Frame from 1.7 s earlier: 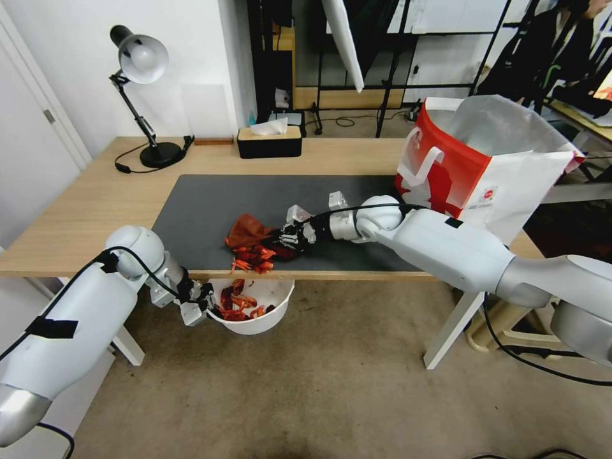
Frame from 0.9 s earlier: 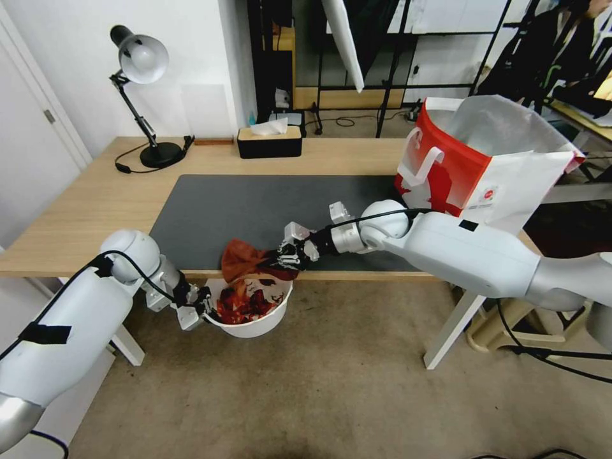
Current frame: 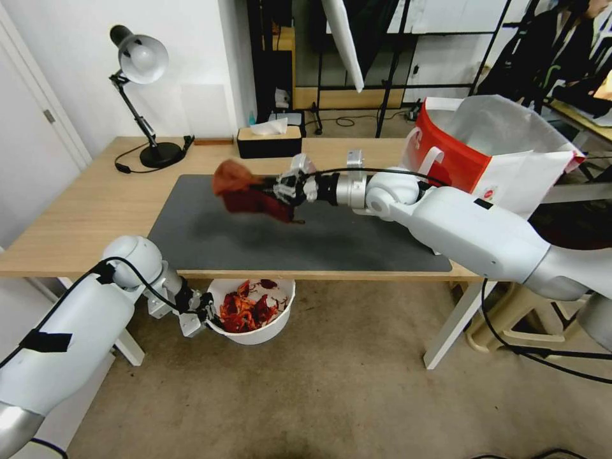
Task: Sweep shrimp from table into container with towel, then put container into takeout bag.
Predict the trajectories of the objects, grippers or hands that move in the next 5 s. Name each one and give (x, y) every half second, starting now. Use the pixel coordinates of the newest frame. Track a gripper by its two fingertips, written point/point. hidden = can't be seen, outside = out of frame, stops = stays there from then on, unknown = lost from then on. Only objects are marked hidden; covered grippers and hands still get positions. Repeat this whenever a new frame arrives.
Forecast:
rust-brown towel: (251, 191) (280, 174) (312, 167) (356, 186) (382, 218) (386, 231) (386, 235) stops
white plastic bowl: (251, 306) (254, 307) (258, 309) (263, 311) (268, 313) (269, 317) (269, 321) (270, 324) (270, 326) (279, 342) (289, 359)
red shrimp shells: (249, 308) (252, 309) (256, 311) (261, 312) (266, 315) (268, 321) (269, 326) (269, 330) (270, 334) (278, 350) (287, 367)
robot's left gripper: (221, 327)/(221, 327) (222, 328)/(221, 328) (228, 329)/(228, 329) (228, 330)/(228, 330) (235, 331)/(235, 331) (236, 338)/(236, 338) (236, 343)/(236, 343) (238, 346)/(238, 346) (238, 351)/(237, 351) (245, 372)/(245, 373) (250, 390)/(249, 390)
robot's right gripper: (254, 185)/(254, 186) (286, 168)/(285, 169) (314, 158)/(313, 159) (334, 162)/(334, 162) (393, 214)/(392, 214) (394, 230)/(393, 230) (399, 226)/(383, 231) (414, 213)/(376, 223) (438, 229)/(391, 238) (445, 262)/(397, 269) (443, 279)/(394, 285)

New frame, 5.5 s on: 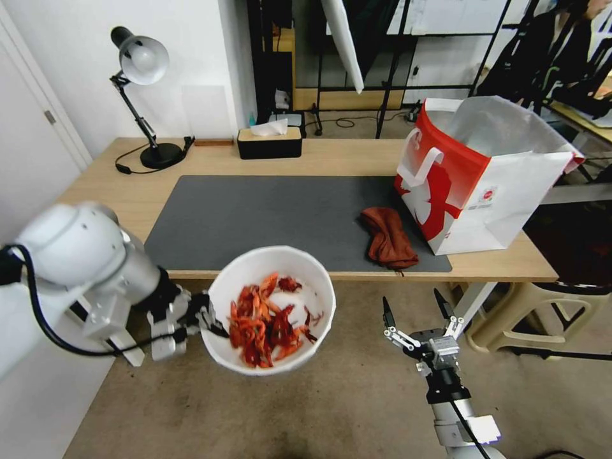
white plastic bowl: (269, 310) (289, 230) (317, 177) (357, 147) (382, 112) (430, 86) (462, 71) (470, 56) (481, 60) (490, 67) (498, 79)
red shrimp shells: (268, 321) (288, 244) (314, 192) (348, 161) (369, 127) (409, 103) (438, 90) (446, 79) (459, 85) (471, 93) (482, 105)
robot's left gripper: (226, 338)/(225, 338) (243, 265)/(243, 265) (279, 214)/(279, 214) (318, 193)/(318, 193) (339, 149)/(339, 149) (380, 131)/(380, 131) (416, 119)/(415, 119) (417, 109)/(417, 109) (433, 114)/(432, 115) (438, 125)/(438, 126) (455, 133)/(455, 133)
robot's right gripper: (436, 291)/(386, 299) (434, 285)/(384, 293) (436, 283)/(387, 289) (438, 275)/(390, 280) (433, 277)/(386, 282) (431, 275)/(384, 280) (433, 276)/(386, 281) (435, 277)/(387, 282) (431, 279)/(384, 285) (427, 283)/(380, 288) (427, 283)/(379, 290)

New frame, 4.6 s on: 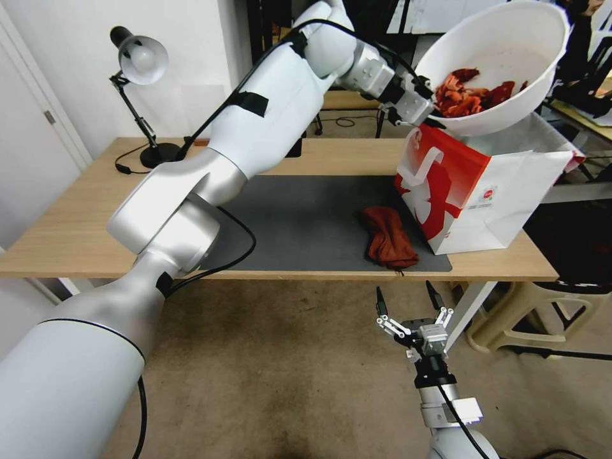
white plastic bowl: (491, 69) (500, 81) (496, 83) (499, 82) (483, 145) (469, 183) stops
red shrimp shells: (473, 95) (484, 108) (480, 109) (483, 108) hidden hidden hidden hidden hidden hidden hidden
robot's left gripper: (443, 125)/(443, 125) (455, 136)/(454, 136) (451, 138)/(451, 138) (454, 137)/(454, 137) (470, 114)/(453, 136) (496, 56)/(473, 114) (419, 8)/(469, 30) (301, 89)/(345, 97) (211, 182)/(255, 193) (186, 256)/(231, 265) (175, 272)/(220, 280)
robot's right gripper: (427, 283)/(380, 289) (427, 284)/(379, 290) (427, 284)/(379, 291) (427, 283)/(379, 289) (425, 282)/(377, 288) (425, 280)/(377, 285) (432, 276)/(383, 281) (437, 270)/(387, 273) (432, 263)/(382, 266) (444, 266)/(391, 266) (433, 270)/(382, 269)

